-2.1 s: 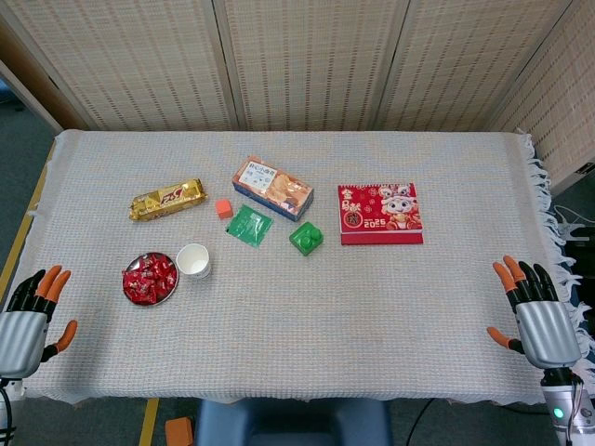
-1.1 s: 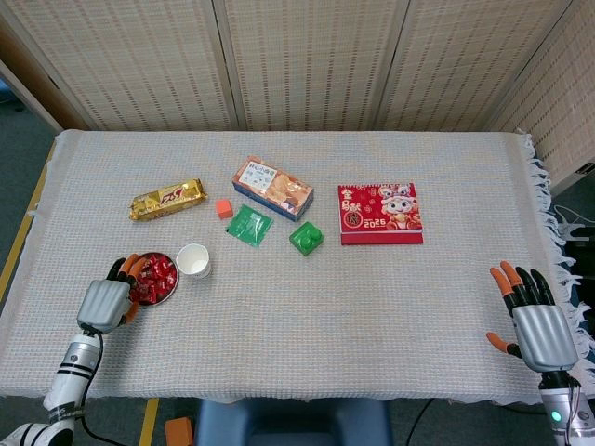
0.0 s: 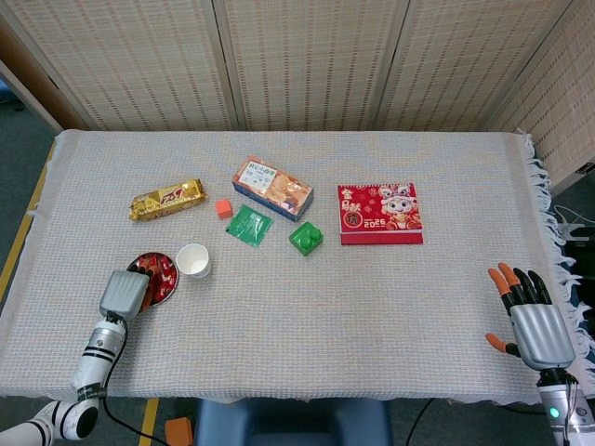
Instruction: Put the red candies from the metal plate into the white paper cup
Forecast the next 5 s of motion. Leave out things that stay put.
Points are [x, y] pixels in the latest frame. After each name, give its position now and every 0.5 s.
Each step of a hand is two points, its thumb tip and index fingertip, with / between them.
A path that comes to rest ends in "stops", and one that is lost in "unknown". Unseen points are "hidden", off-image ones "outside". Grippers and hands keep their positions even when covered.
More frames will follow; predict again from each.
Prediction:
red wrapped candy: [151, 296] [151, 300] [152, 320] [146, 328] stops
red wrapped candy: [154, 277] [151, 282] [149, 285] [147, 284] [143, 279] [159, 261] [192, 259] [197, 260] stops
left robot hand: [152, 290]/[157, 266] [149, 291]/[153, 273] [150, 290]/[152, 275] [149, 288]/[150, 273] [146, 282]/[146, 265] [161, 258]/[163, 242] [193, 254]/[196, 239] [198, 257]/[202, 242] [200, 259]/[205, 243] [201, 259]/[209, 239] [200, 262]/[207, 236]

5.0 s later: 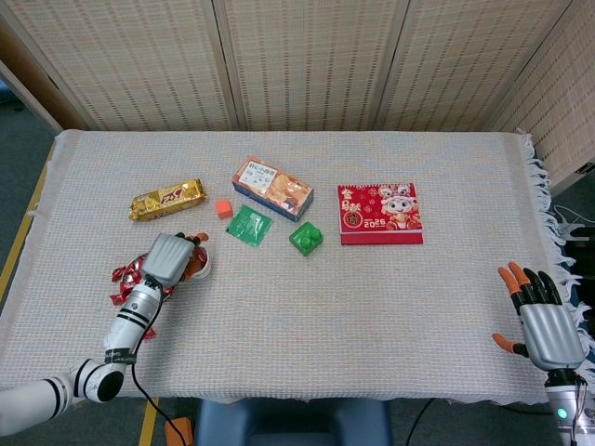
left robot hand: [200, 262]/[207, 236] [189, 266]/[200, 239] [152, 297]/[163, 258] [132, 304]/[139, 268] [134, 301]/[144, 265] [138, 294]/[150, 269] [139, 293]/[146, 272] [140, 292]/[145, 274] [142, 292]/[147, 278] [145, 289]/[148, 273] [147, 282]/[149, 262]
right robot hand: [494, 334]/[499, 269] [492, 335]/[497, 269] [490, 337]/[495, 270] [485, 338]/[488, 272] [487, 337]/[490, 271] [484, 338]/[486, 273] stops

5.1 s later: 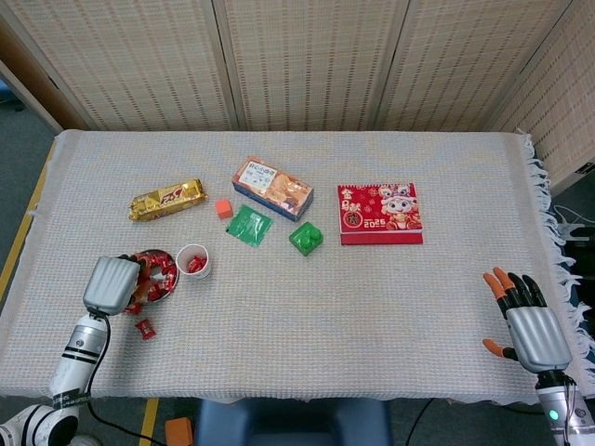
red wrapped candy: [132, 309] [132, 309] [132, 309] [132, 309] [132, 309] [132, 309] hidden [132, 309] [132, 309] [136, 310] [147, 315]
red wrapped candy: hidden hidden [117, 298] [117, 298] [117, 298] [117, 298] [117, 298] [117, 298] [118, 298] [126, 306] [137, 313]
red wrapped candy: [142, 275] [173, 264] [193, 263] [193, 265] [191, 266] hidden [191, 266] stops
left robot hand: [148, 281]/[149, 260] [176, 271]/[179, 250] [194, 270]/[199, 251] [197, 271]/[206, 250] [199, 274]/[212, 247] [186, 283]/[199, 250] [143, 304]/[151, 270] [116, 315]/[118, 281] [122, 311]/[122, 278] [130, 319]/[131, 288] [141, 328]/[145, 295]

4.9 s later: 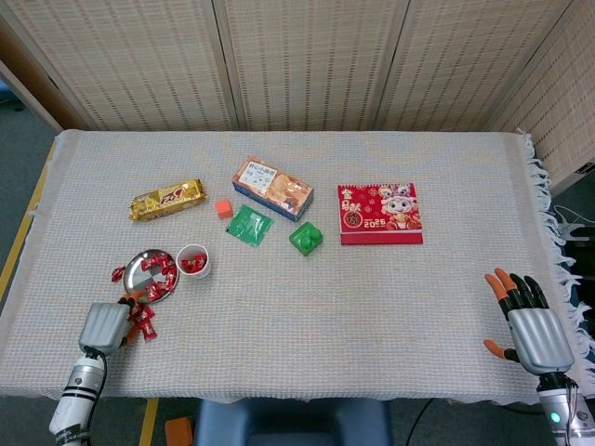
red wrapped candy: [147, 330] [156, 335] [163, 337] stops
red wrapped candy: [144, 314] [158, 319] [158, 322] [152, 325] [147, 327] [144, 328] [143, 329] [142, 327] [142, 321] [159, 294] [189, 264]
red wrapped candy: [135, 311] [147, 320] hidden hidden hidden hidden [139, 333] [138, 327] [137, 318] hidden hidden
left robot hand: [139, 326]/[142, 294] [151, 334]/[157, 301] [156, 334]/[164, 312] [154, 333]/[159, 315] [152, 331]/[154, 314] [150, 331]/[151, 314] [149, 331]/[150, 315] [149, 328]/[148, 310] [150, 321]/[148, 301] [168, 292]/[168, 275] [198, 263]/[199, 246]

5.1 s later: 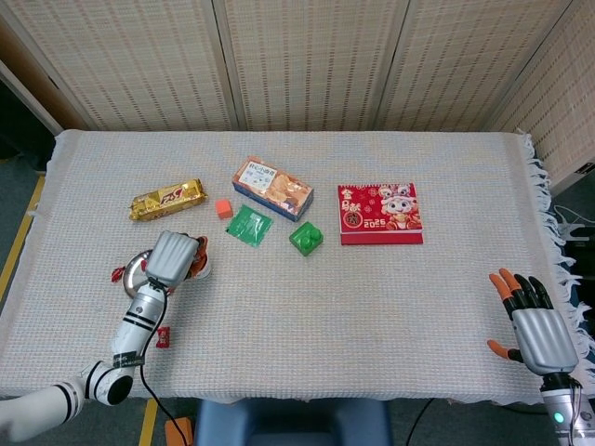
red wrapped candy: [163, 337] [163, 337] [163, 337] [163, 337] [163, 337] [164, 341] [166, 347] [166, 340] [176, 284] [187, 260] [193, 257]
left robot hand: [204, 257]/[205, 241] [205, 257]/[204, 237] [203, 261]/[211, 225] [189, 285]/[200, 241] [168, 326]/[179, 292] [161, 347]/[172, 323] [164, 351]/[171, 334] [165, 344]/[169, 328] [174, 287]/[176, 268] [187, 264]/[192, 243] [169, 286]/[174, 264]

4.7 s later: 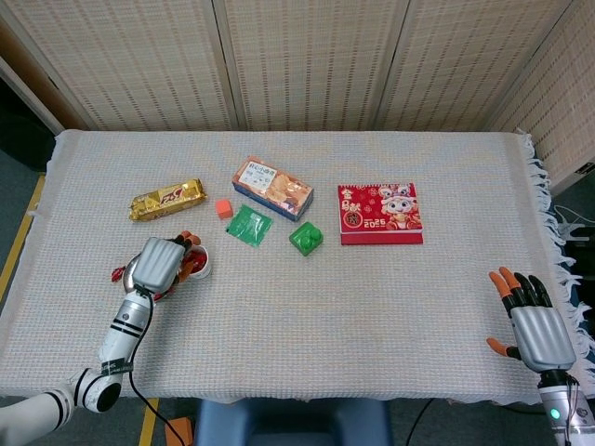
red wrapped candy: hidden [139, 316] [139, 316] [139, 316] [138, 318] [151, 287] [193, 257] stops
left robot hand: [193, 263]/[200, 242] [152, 302]/[157, 280] [140, 324]/[143, 305] [141, 325]/[144, 308] [139, 325]/[140, 308] [155, 291]/[154, 276] [195, 261]/[196, 244] [193, 264]/[204, 235] [169, 270]/[177, 234] [129, 287]/[133, 249] [117, 289]/[120, 259]
right robot hand: [487, 339]/[491, 273] [487, 340]/[489, 274] [483, 343]/[484, 276] [484, 342]/[485, 276] [483, 343]/[484, 276] [483, 342]/[484, 276] [488, 340]/[491, 274] [487, 341]/[490, 274] [486, 344]/[488, 278] [480, 352]/[479, 285] [482, 359]/[481, 292]

